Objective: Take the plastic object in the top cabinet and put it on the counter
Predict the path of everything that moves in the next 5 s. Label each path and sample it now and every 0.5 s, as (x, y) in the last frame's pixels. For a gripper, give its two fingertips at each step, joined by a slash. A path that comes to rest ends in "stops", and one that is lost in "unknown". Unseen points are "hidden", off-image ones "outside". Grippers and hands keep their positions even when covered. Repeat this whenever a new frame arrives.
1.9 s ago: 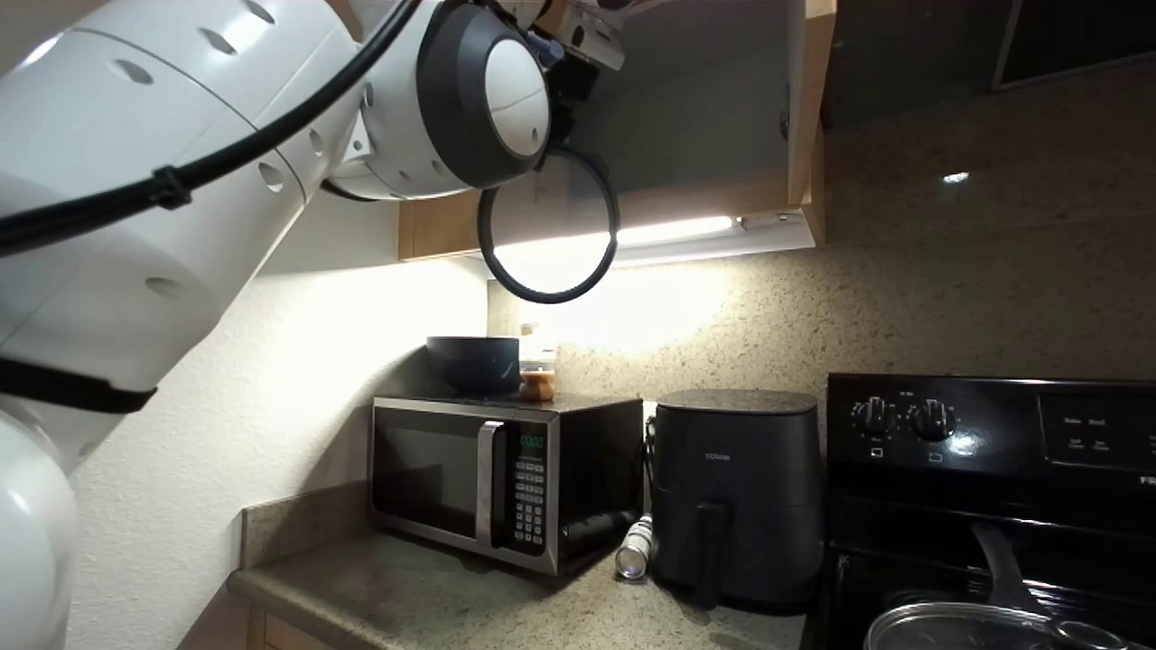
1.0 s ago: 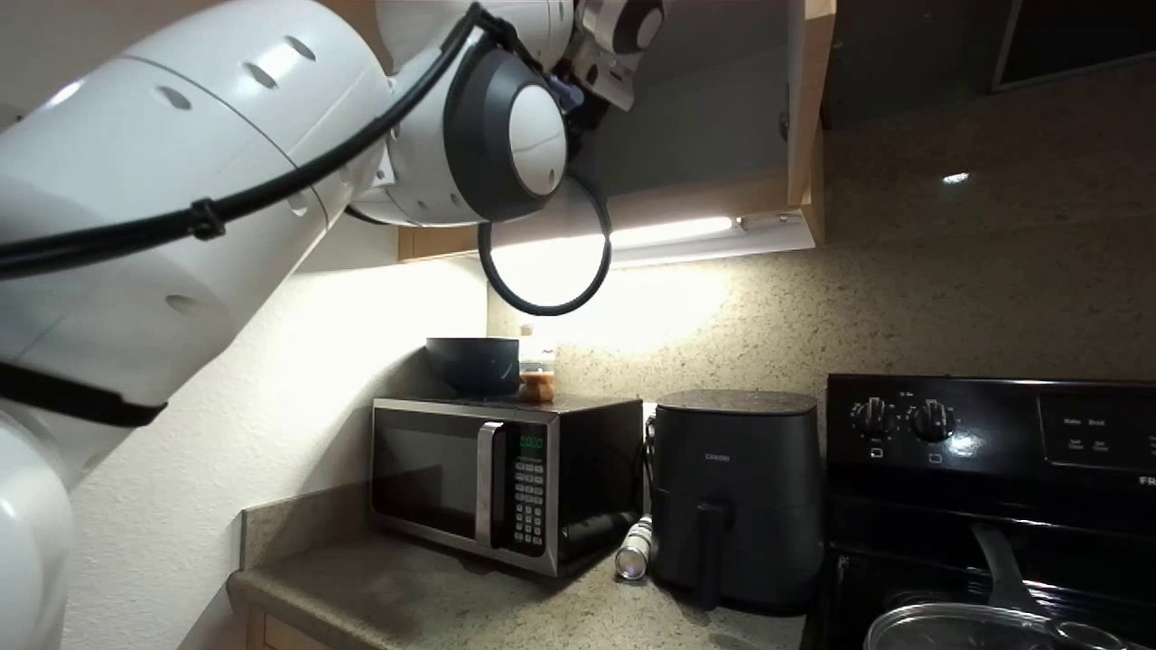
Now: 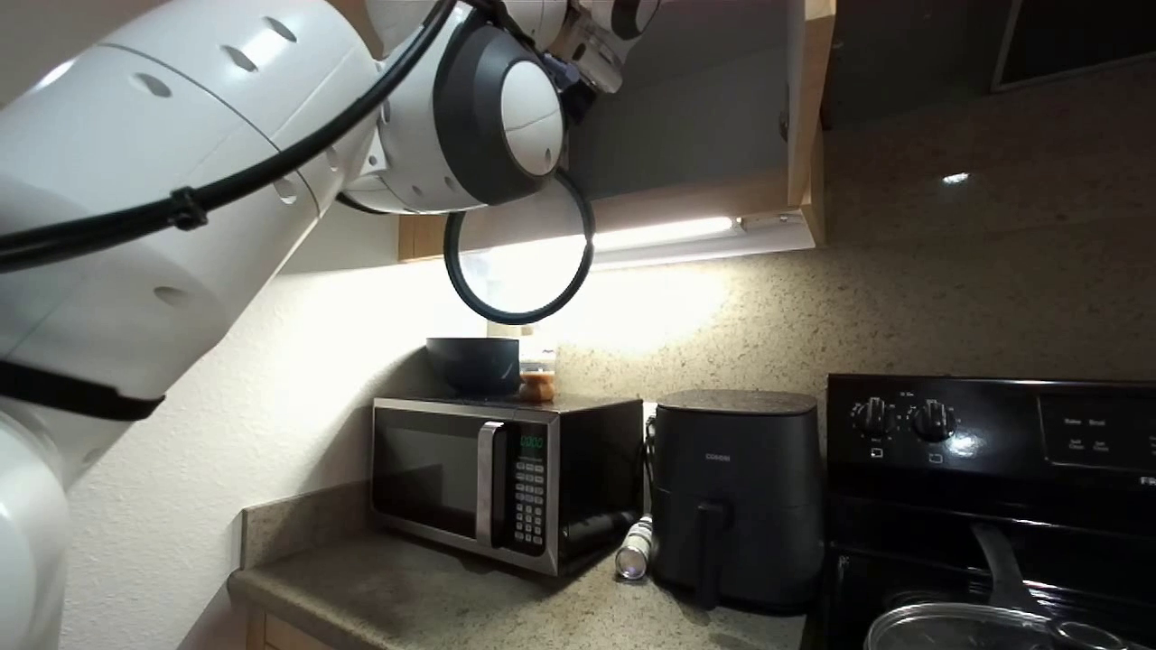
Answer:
clear round lid with dark blue rim: (518, 242) (542, 278) (562, 307) (605, 323) (645, 337) (656, 330) (665, 317) (649, 253) (634, 190) (615, 189) (566, 208)
gripper: (513, 183)/(515, 184) (544, 235)/(546, 236) (559, 251)/(561, 252) (588, 278)/(590, 279) (618, 290)/(620, 290) (627, 289)/(629, 289) (627, 284)/(629, 284) (627, 278)/(628, 278) (584, 168)/(586, 168) (575, 153)/(576, 153) (518, 180)/(520, 181)

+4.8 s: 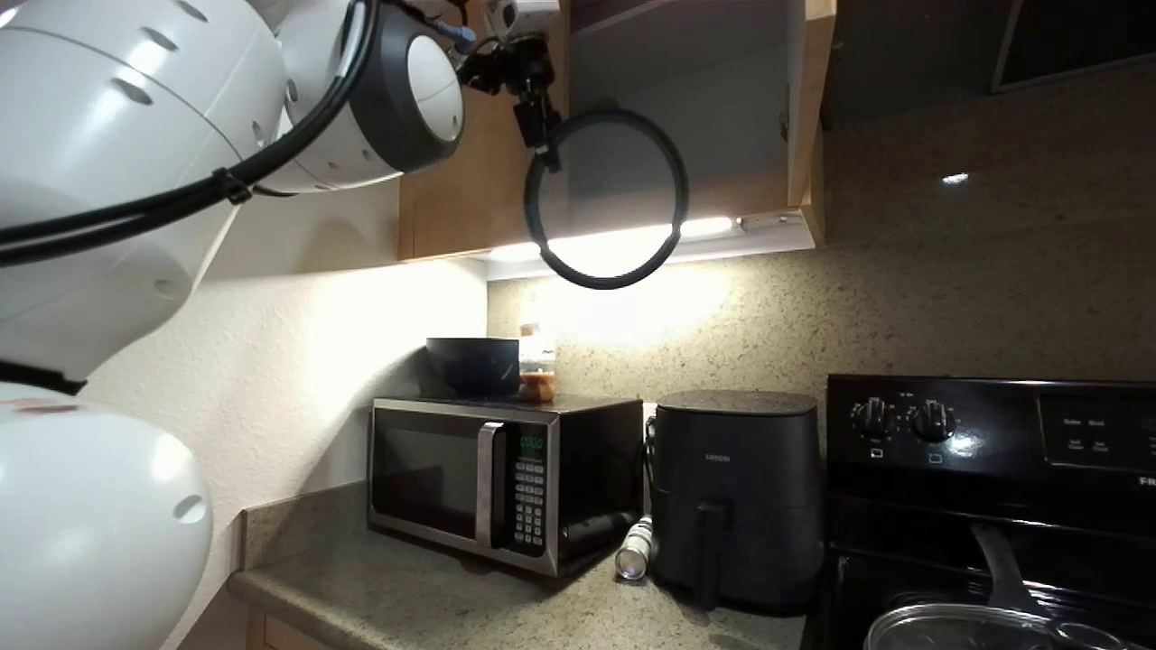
clear round lid with dark blue rim: (607, 199) (534, 218) (493, 232) (467, 261) (471, 317) (479, 342) (467, 348) (422, 344) (413, 361) (414, 383) (415, 404)
gripper: (558, 169)/(559, 169) (455, 189)/(457, 190) (433, 197)/(436, 198) (426, 229)/(428, 230) (435, 291)/(437, 291) (447, 309)/(449, 309) (439, 310)/(440, 310) (392, 301)/(393, 301) (380, 310)/(380, 310) (394, 338)/(394, 338) (395, 354)/(396, 355)

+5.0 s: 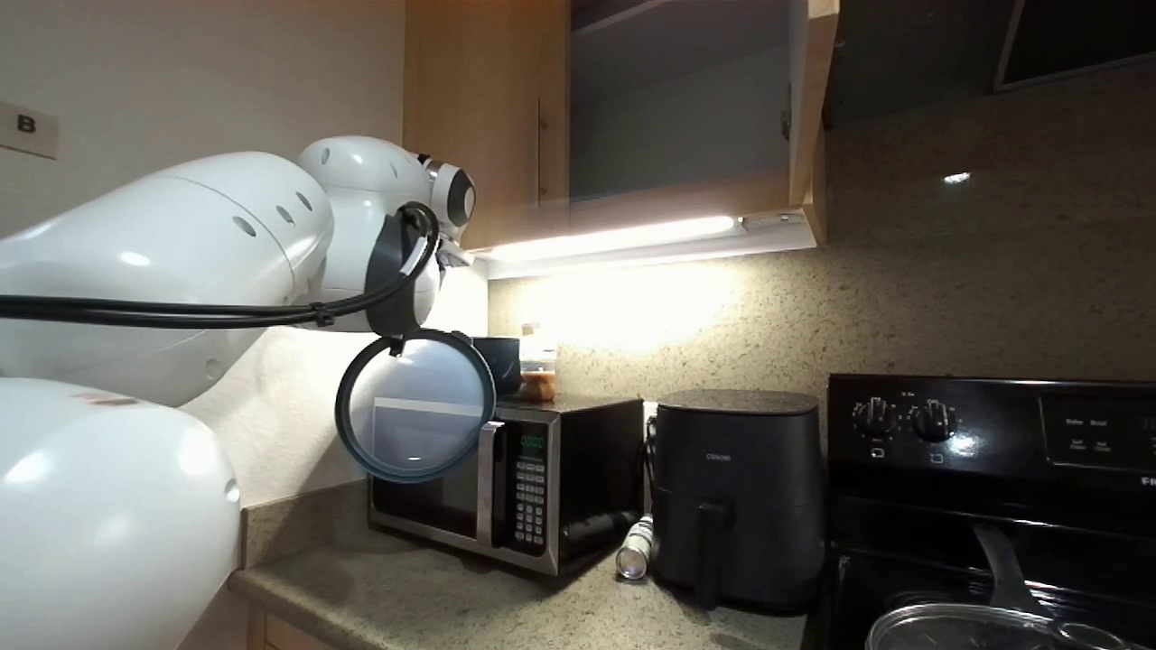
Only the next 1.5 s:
clear round lid with dark blue rim: (415, 404) (400, 458) (369, 550) (354, 583)
gripper: (395, 354)/(396, 355) (392, 372)/(394, 374) (398, 369)/(405, 376) (404, 362)/(415, 371)

